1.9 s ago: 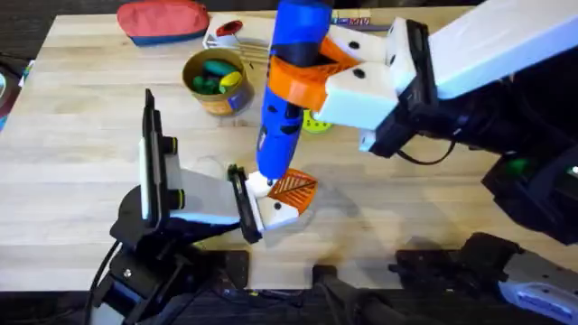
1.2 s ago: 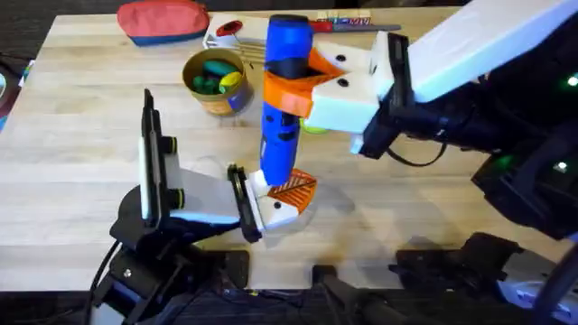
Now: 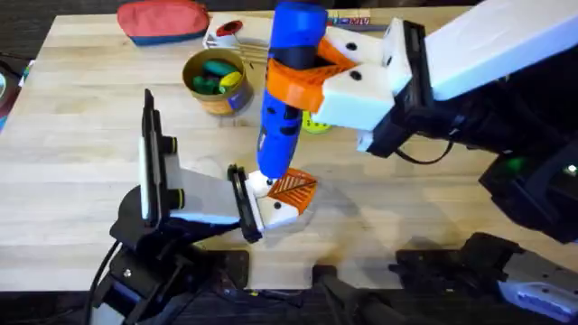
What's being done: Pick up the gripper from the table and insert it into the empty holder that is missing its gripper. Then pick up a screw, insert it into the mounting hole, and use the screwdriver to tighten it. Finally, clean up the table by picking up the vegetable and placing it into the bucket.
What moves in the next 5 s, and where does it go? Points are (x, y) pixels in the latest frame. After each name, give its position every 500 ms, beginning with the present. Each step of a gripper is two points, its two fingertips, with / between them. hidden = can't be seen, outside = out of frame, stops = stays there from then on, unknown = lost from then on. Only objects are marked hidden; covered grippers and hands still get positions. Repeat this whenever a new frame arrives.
blue electric screwdriver: (287, 91) (284, 93) (281, 95) (288, 69) (377, 27) (372, 72) (375, 75) stops
left gripper: (317, 181)/(317, 183) (317, 181)/(317, 183) (317, 181)/(317, 183) (317, 181)/(317, 183) (317, 181)/(317, 183) (317, 181)/(317, 183) (311, 168)/(323, 198) (299, 153)/(324, 202) (265, 132)/(303, 162) (203, 150)/(267, 155) (208, 174)/(260, 176)
right gripper: (267, 79)/(284, 56) (265, 81)/(281, 57) (262, 85)/(278, 61) (271, 55)/(288, 31) (362, 11)/(379, 5) (364, 78)/(375, 56) (358, 93)/(374, 51) (356, 94)/(380, 46) (364, 42)/(411, 40) (366, 44)/(398, 39) (367, 42)/(400, 38)

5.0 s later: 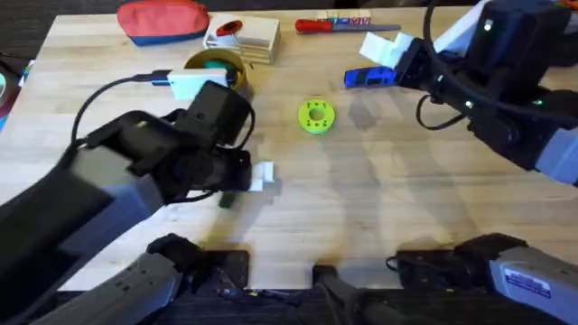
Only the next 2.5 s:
green toy vegetable: (230, 186) (231, 186) (232, 188) (228, 106) (210, 79) (209, 83)
left gripper: (208, 174)/(260, 176) (214, 180)/(255, 181) (226, 181)/(241, 181) (219, 96)/(236, 97) (201, 70)/(218, 70) (187, 69)/(234, 69)
right gripper: (367, 42)/(400, 38) (365, 48)/(397, 43) (359, 65)/(388, 56) (359, 65)/(388, 56) (361, 61)/(390, 54) (369, 67)/(401, 63)

